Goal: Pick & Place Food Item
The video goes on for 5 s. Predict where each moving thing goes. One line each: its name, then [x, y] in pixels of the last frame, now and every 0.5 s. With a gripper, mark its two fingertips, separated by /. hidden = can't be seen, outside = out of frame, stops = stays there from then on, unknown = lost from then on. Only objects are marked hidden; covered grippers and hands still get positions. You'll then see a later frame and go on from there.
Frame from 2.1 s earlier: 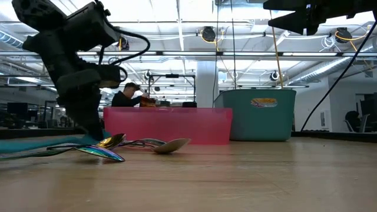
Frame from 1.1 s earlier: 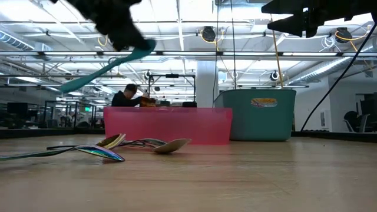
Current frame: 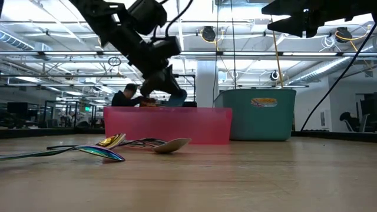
purple metal spoon: hidden hidden hidden hidden hidden hidden hidden [14, 150] [14, 150] [13, 151] [23, 126]
black metal spoon: [113, 145] [113, 145] [113, 145] [113, 145] [113, 145] [113, 145] [113, 145] [113, 145] [113, 145] [116, 144] [126, 144]
robot's left gripper: [183, 94]/[183, 95] [187, 99]/[188, 101] [182, 75]/[185, 79] [109, 59]/[99, 38] outside outside outside [40, 129]/[50, 111] [6, 82]/outside outside outside
robot's right gripper: [262, 12]/[269, 27] [262, 13]/[269, 27] [262, 13]/[269, 27] [262, 12]/[269, 27] [262, 7]/[267, 25] [262, 5]/[267, 24] stops

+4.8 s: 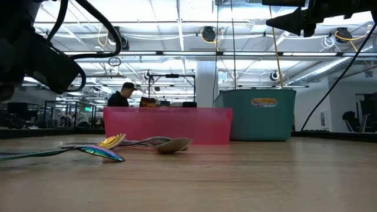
purple metal spoon: [11, 153] [48, 71] [122, 58] [163, 60] [181, 77] [184, 88] [184, 93] [184, 98] stops
robot's left gripper: outside [11, 121]/[11, 121] [128, 54]/[128, 54] [176, 54]/[176, 53] [187, 74]/[187, 74] [189, 92]/[189, 92] [186, 100]/[186, 100] stops

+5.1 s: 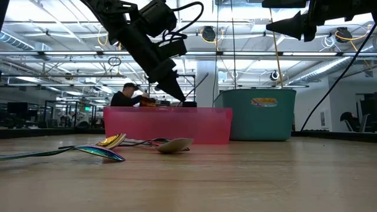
gold spoon with teal handle: [64, 149] [64, 149] [64, 149] [64, 149] [62, 142] [59, 134] [65, 143] [69, 147] [73, 135] [81, 115] [89, 95]
robot's left gripper: [185, 99]/[186, 100] [179, 103]/[180, 105] [143, 82]/[138, 75] [119, 91]/[111, 87] [122, 130]/[114, 133] [124, 139]/[116, 144] [129, 115]/[122, 114] [129, 130]/[123, 132] [130, 136]/[125, 136] [128, 143]/[126, 144] [133, 113]/[133, 113]

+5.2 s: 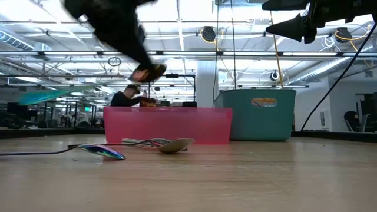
gold spoon with teal handle: [92, 87] [171, 84] hidden hidden hidden hidden hidden hidden hidden hidden hidden
black metal spoon: [130, 144] [130, 144] [130, 144] [130, 144] [130, 144] [130, 144] [141, 105] [151, 67] hidden hidden hidden
robot's left gripper: [157, 68]/[157, 68] [201, 62]/[201, 62] [194, 91]/[195, 96] [179, 71]/[176, 63] [142, 120]/[129, 123] [144, 155]/[134, 162] [143, 158]/[142, 158] [162, 76]/[161, 76] [185, 77]/[185, 77] [180, 104]/[182, 107] [182, 86]/[168, 79]

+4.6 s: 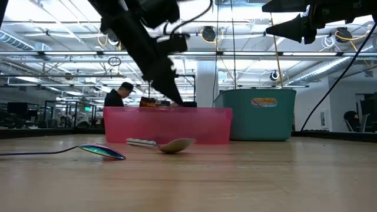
silver spoon with white handle: [161, 145] [161, 145] [161, 145] [151, 146] [159, 103] [167, 61] hidden hidden hidden hidden hidden
robot's left gripper: [181, 100]/[183, 103] [178, 92]/[160, 87] [170, 148]/[153, 157] [157, 160]/[156, 160] [175, 95]/[174, 95] [183, 58]/[183, 58] [183, 114]/[183, 115] [184, 91]/[184, 89] [155, 25]/[145, 4] [93, 97]/[65, 89] [89, 157]/[71, 164]

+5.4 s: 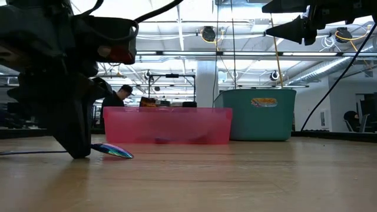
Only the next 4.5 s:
iridescent rainbow spoon: [70, 151] [156, 24] hidden hidden hidden hidden hidden hidden hidden hidden
robot's left gripper: [84, 160]/[83, 160] [168, 24]/[168, 24] [185, 72]/[185, 72] [184, 104]/[185, 104] [151, 42]/[149, 32] [107, 30]/[91, 13] [91, 36]/[78, 22] [92, 49]/[82, 36] [96, 52]/[84, 38] [97, 54]/[85, 40]
robot's right gripper: [262, 11]/[267, 32] [262, 10]/[267, 31] [262, 11]/[267, 32] [262, 11]/[267, 32] [263, 12]/[267, 32] [263, 20]/[268, 34] [285, 5]/[283, 22] [299, 28]/[285, 46] [302, 33]/[284, 50] [301, 33]/[284, 50]

